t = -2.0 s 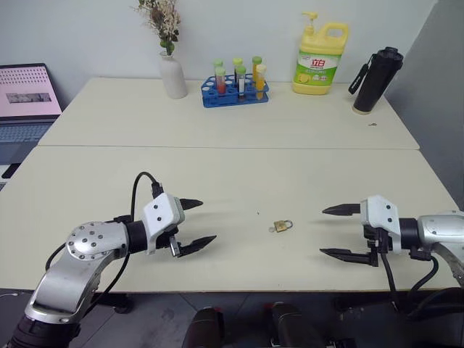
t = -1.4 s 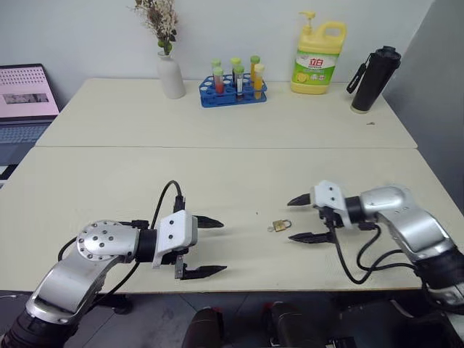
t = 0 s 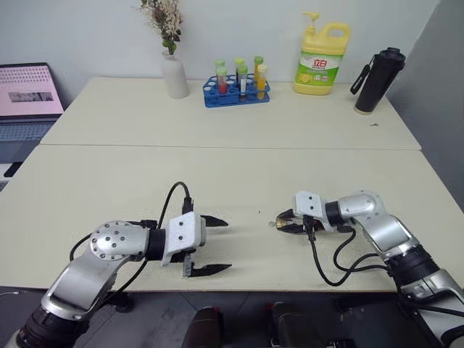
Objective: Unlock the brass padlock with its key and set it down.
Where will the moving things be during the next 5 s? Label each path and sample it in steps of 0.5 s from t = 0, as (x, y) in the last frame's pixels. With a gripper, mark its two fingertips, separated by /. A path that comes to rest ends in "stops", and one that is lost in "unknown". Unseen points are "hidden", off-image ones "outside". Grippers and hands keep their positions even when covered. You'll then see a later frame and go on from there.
brass padlock: (284, 224) (293, 183) (287, 174) (283, 174) (282, 175) (281, 173) stops
small silver key: (273, 224) (281, 181) (275, 172) (272, 172) (271, 173) (269, 172) (269, 172) (269, 171) (266, 171) (265, 172) hidden
left gripper: (228, 224)/(232, 265) (240, 175)/(255, 204) (256, 161)/(269, 188) (265, 164)/(273, 184) (270, 170)/(273, 176) (271, 170)/(272, 173) (272, 168)/(272, 173) (268, 160)/(273, 178) (269, 162)/(279, 185) (276, 164)/(284, 179) (277, 171)/(282, 176)
right gripper: (277, 217)/(277, 228) (286, 175)/(285, 186) (282, 167)/(280, 177) (278, 167)/(276, 176) (276, 167)/(274, 177) (274, 166)/(272, 176) (275, 165)/(272, 175) (276, 164)/(273, 174) (274, 165)/(271, 174) (273, 166)/(271, 177) (279, 170)/(277, 189)

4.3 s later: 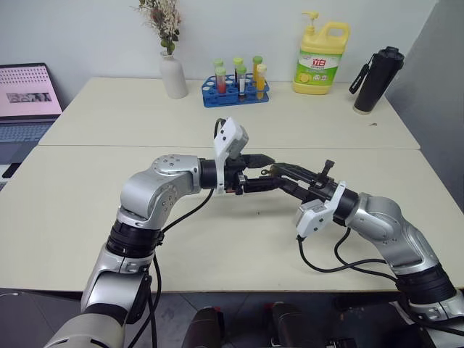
brass padlock: (278, 173) (278, 173) (280, 174) (282, 185) (282, 192) (282, 196) (282, 200) (273, 205) (268, 217) (265, 219) (264, 220)
small silver key: (265, 172) hidden hidden hidden hidden hidden hidden hidden hidden hidden (253, 224)
left gripper: (276, 161)/(286, 181) (277, 169)/(283, 177) (275, 172)/(280, 177) (276, 181)/(281, 189) (277, 186)/(282, 195) (278, 189)/(283, 198) (278, 192)/(283, 202) (268, 199)/(275, 207) (265, 214)/(270, 219) (259, 194)/(271, 204) (241, 191)/(253, 210)
right gripper: (273, 165)/(270, 175) (273, 167)/(272, 181) (300, 180)/(291, 211) (293, 188)/(290, 199) (289, 193)/(288, 198) (287, 198)/(287, 203) (286, 202)/(286, 207) (298, 212)/(294, 230) (290, 212)/(283, 252) (292, 212)/(285, 251) (298, 212)/(292, 250)

